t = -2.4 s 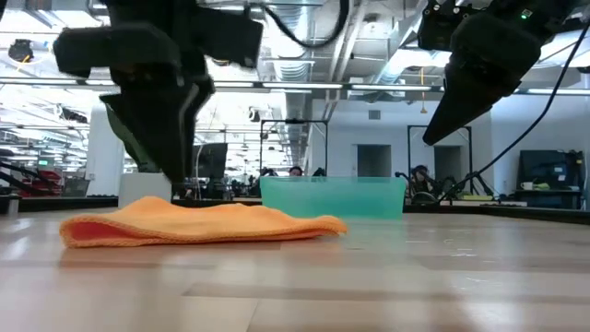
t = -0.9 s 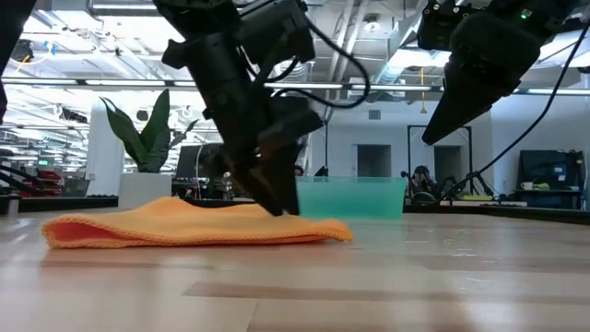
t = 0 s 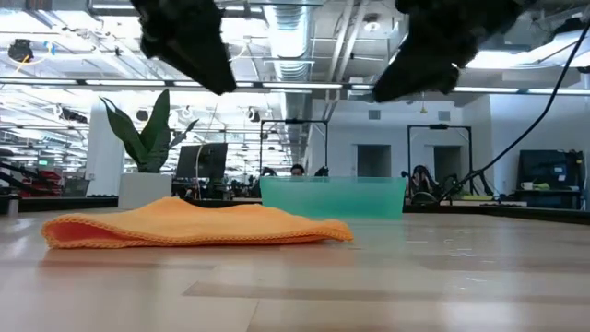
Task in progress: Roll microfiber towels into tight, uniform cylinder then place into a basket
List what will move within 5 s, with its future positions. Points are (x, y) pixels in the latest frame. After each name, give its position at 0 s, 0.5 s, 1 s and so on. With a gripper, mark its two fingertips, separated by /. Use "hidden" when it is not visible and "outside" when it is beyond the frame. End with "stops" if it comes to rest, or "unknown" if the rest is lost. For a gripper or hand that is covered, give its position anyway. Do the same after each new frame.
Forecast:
orange microfiber towel: (195, 225) (195, 225) (203, 226) (245, 232) (287, 238) (304, 241) stops
robot's left gripper: (226, 96)/(235, 93) (195, 102)/(204, 103) (195, 102)/(204, 103) (195, 102)/(204, 103) (196, 102)/(204, 103) (211, 106)/(216, 107) (183, 138)/(166, 139) outside (199, 81)/(164, 74) (178, 153)/(129, 166) (175, 216)/(136, 239)
robot's right gripper: (373, 86)/(376, 95) (305, 109)/(311, 116) (266, 193)/(272, 192) (333, 237)/(336, 234) (401, 223)/(394, 221) (447, 136)/(435, 134) (488, 102)/(465, 106) outside outside outside/(499, 7) (494, 185)/(433, 170)

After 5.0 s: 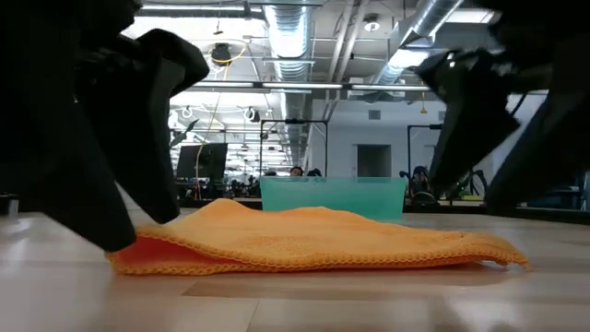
orange microfiber towel: (304, 241) (302, 240) (296, 238) (293, 235) (329, 198) (383, 146) (402, 173) (405, 203) (409, 211) (416, 216) (424, 219)
robot's left gripper: (175, 216)/(136, 239) (158, 249)/(122, 277) (180, 248)/(156, 271) (179, 253)/(178, 255) (183, 194)/(183, 195) (180, 14)/(180, 14) (259, 78)/(259, 78) (275, 134)/(275, 134) (271, 160)/(271, 160) (269, 170)/(269, 174) (276, 155)/(279, 166)
robot's right gripper: (494, 185)/(433, 170) (466, 245)/(417, 224) (439, 250)/(415, 242) (426, 246)/(421, 244) (489, 180)/(486, 180) outside (542, 105)/(538, 105) (473, 188)/(471, 187) (472, 198)/(469, 196) stops

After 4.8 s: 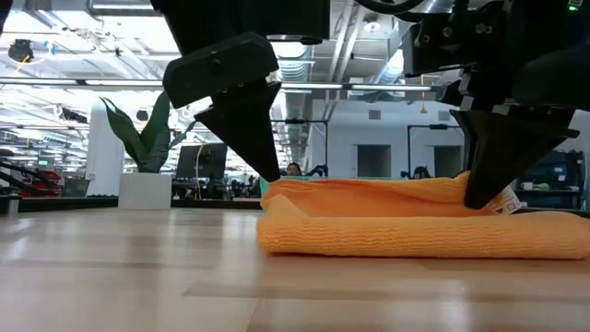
orange microfiber towel: (422, 219) (428, 219) (423, 223) (419, 227) (416, 230) (426, 228) (434, 227) stops
robot's left gripper: (271, 167)/(272, 177) (324, 154)/(328, 163) (322, 215)/(325, 230) (314, 217)/(316, 236) (319, 196)/(320, 214) (291, 189)/(288, 209) (297, 196)/(297, 213) (284, 167)/(282, 184) (272, 73)/(265, 91) (317, 83)/(316, 96) (264, 156)/(255, 180)
robot's right gripper: (473, 198)/(472, 197) (477, 199)/(474, 197) (488, 204)/(475, 196) (525, 193)/(500, 182) (500, 170)/(470, 158) (467, 223)/(454, 207) (494, 224)/(477, 207) (538, 182)/(513, 166) outside outside outside/(584, 75)

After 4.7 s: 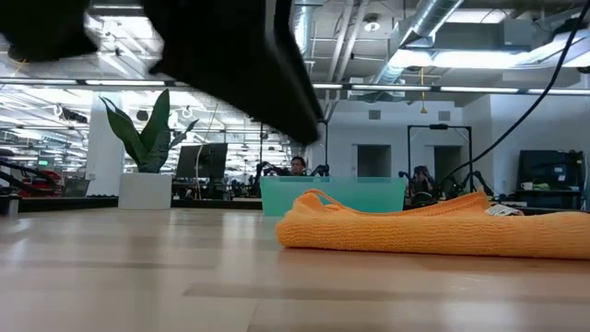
robot's left gripper: (315, 115)/(311, 134) (217, 124)/(209, 145) (192, 88)/(187, 108) (294, 111)/(285, 129) (243, 129)/(203, 151) (223, 191)/(197, 211) (251, 53)/(235, 36) (316, 115)/(307, 118) (342, 162)/(337, 171) (332, 248)/(329, 266) (328, 252)/(330, 265)
robot's right gripper: outside outside/(563, 81) outside/(567, 91) outside/(562, 141) outside/(561, 143) outside/(569, 148) outside/(560, 154) outside/(569, 149) outside/(554, 195) outside/(548, 211) outside/(561, 236)

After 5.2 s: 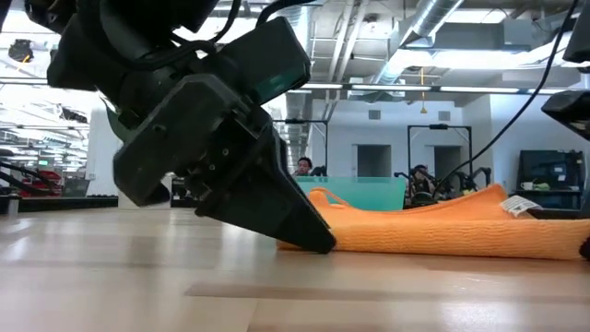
orange microfiber towel: (439, 227) (434, 228) (433, 229) (439, 232) (444, 224) (441, 222) (433, 221) (401, 201) (393, 210) (390, 218) (387, 218)
robot's left gripper: (327, 240)/(329, 250) (317, 236)/(320, 242) (315, 241)/(314, 246) (307, 252)/(307, 252) (306, 205)/(307, 205) (303, 217)/(304, 217) (298, 221)/(299, 220) (289, 224)/(290, 224) stops
robot's right gripper: outside/(583, 253) outside outside outside outside outside outside outside (530, 177)/(506, 169) (456, 203)/(447, 195) (435, 203)/(435, 198)

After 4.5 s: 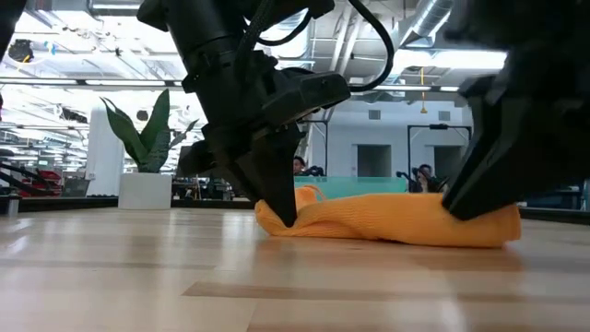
orange microfiber towel: (390, 218) (387, 218) (384, 218) (381, 219) (380, 219) (378, 218) (378, 218) (379, 219) (379, 220) (382, 221) (386, 222)
robot's left gripper: (289, 224)/(290, 224) (289, 224)/(290, 224) (291, 223)/(292, 223) (292, 222)/(293, 222) (289, 218)/(299, 218) (297, 161)/(307, 158) (327, 189)/(330, 190) (320, 204)/(327, 208) (309, 240)/(317, 246) (295, 260)/(306, 261) (298, 267)/(311, 264)
robot's right gripper: (456, 203)/(447, 195) (435, 203)/(435, 198) (434, 208)/(436, 203) (438, 226)/(440, 221) (441, 230)/(443, 225) (444, 233)/(446, 228) (444, 234)/(445, 228) (445, 234)/(446, 229) (448, 235)/(449, 229) (466, 237)/(465, 231) (470, 235)/(469, 225)

